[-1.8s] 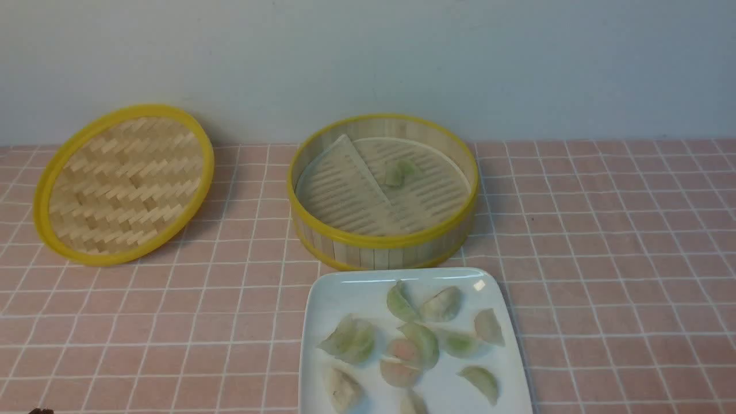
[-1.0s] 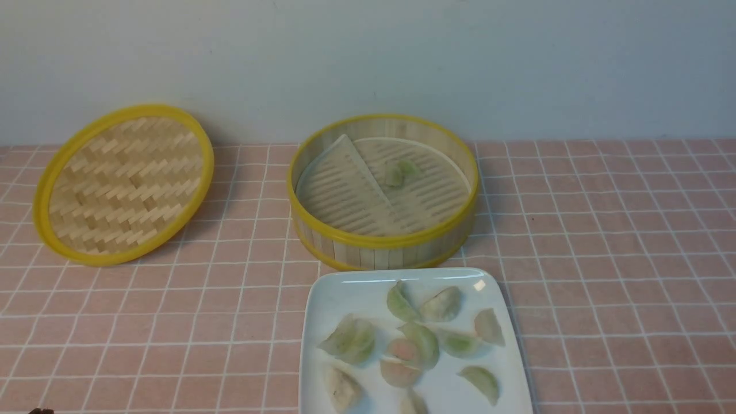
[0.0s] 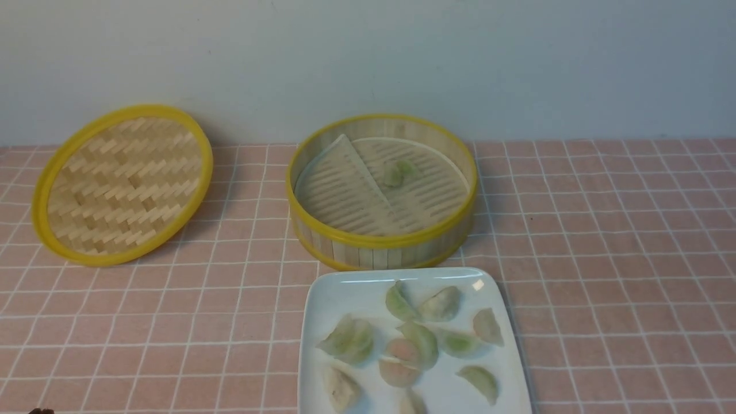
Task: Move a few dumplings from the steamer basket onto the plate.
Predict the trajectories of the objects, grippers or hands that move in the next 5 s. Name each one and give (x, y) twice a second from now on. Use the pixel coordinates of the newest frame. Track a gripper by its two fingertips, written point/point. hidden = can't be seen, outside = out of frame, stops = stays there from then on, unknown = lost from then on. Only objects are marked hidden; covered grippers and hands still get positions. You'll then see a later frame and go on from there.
small pale green dumpling: (406, 169) (406, 169) (406, 169) (406, 169) (406, 172) (407, 135) (419, 200) (395, 298) (383, 319) stops
robot's right gripper: outside (603, 161)/(603, 161) (442, 128)/(443, 128) (412, 172)/(430, 163) (405, 172)/(424, 161) (415, 137)/(424, 132) (419, 179)/(429, 175) (373, 311)/(389, 302) (372, 175)/(405, 158) (387, 185)/(414, 169) (393, 186)/(403, 179)

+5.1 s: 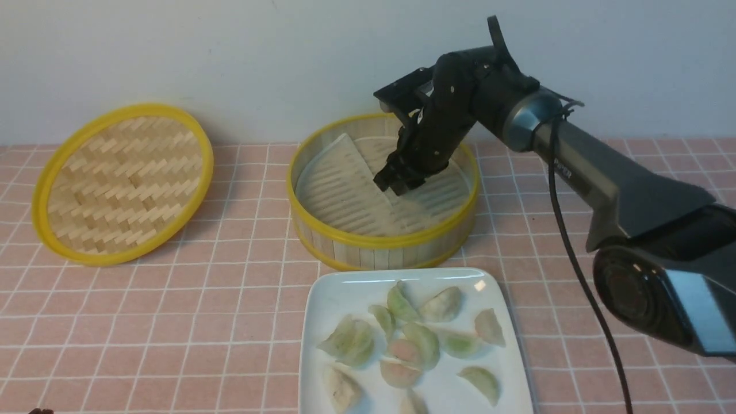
robot's right gripper: (397, 186)/(407, 180) (428, 185)/(440, 180) (443, 370)/(458, 362) (440, 345)/(470, 329) outside outside outside outside outside stops

